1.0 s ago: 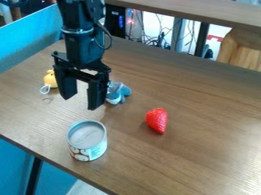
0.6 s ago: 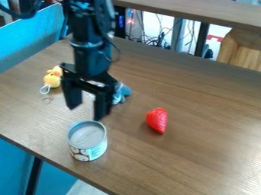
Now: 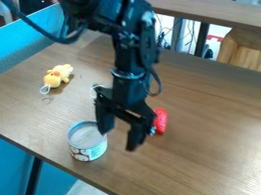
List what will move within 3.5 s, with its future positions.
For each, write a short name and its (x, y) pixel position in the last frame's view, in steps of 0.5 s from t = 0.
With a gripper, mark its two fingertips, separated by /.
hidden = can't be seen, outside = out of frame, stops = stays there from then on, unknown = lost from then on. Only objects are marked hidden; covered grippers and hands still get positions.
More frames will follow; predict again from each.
small round tin can: (87, 140) (87, 140) (84, 140) (66, 130) (48, 121) (41, 115) stops
black robot gripper: (106, 132)/(132, 149) (117, 156)/(143, 176) (98, 152)/(124, 172) (73, 144)/(98, 160) (48, 136)/(73, 149) (38, 125)/(63, 136) (51, 116)/(75, 128) (86, 111)/(111, 125)

